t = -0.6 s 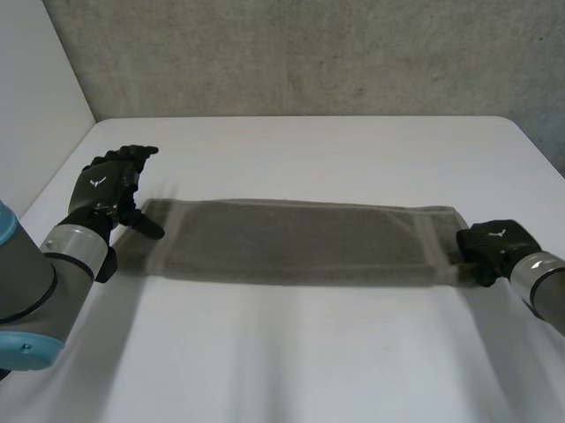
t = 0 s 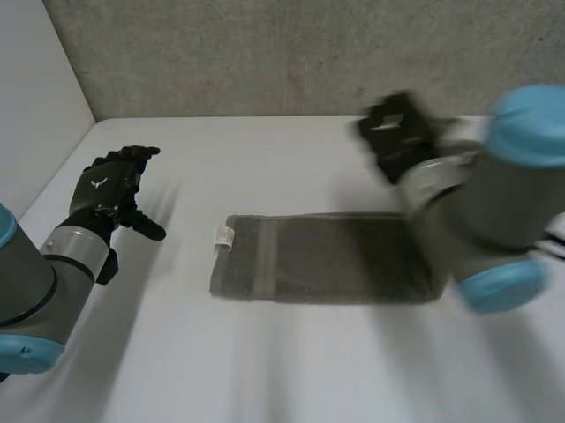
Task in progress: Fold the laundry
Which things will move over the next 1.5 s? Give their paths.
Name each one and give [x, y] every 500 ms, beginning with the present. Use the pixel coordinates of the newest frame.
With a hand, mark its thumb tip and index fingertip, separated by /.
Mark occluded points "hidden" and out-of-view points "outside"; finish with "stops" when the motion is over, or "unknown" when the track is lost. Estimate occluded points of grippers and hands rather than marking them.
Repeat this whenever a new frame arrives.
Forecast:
gray towel: [358, 240] [300, 254] [290, 250] [273, 254]
left robot hand: [163, 235]/[159, 151] [169, 241]/[167, 155] [176, 245]/[175, 159] [182, 239]/[182, 151]
right robot hand: [381, 150]/[360, 126] [284, 240]/[253, 185] [330, 250]/[307, 212] [295, 240]/[264, 180]

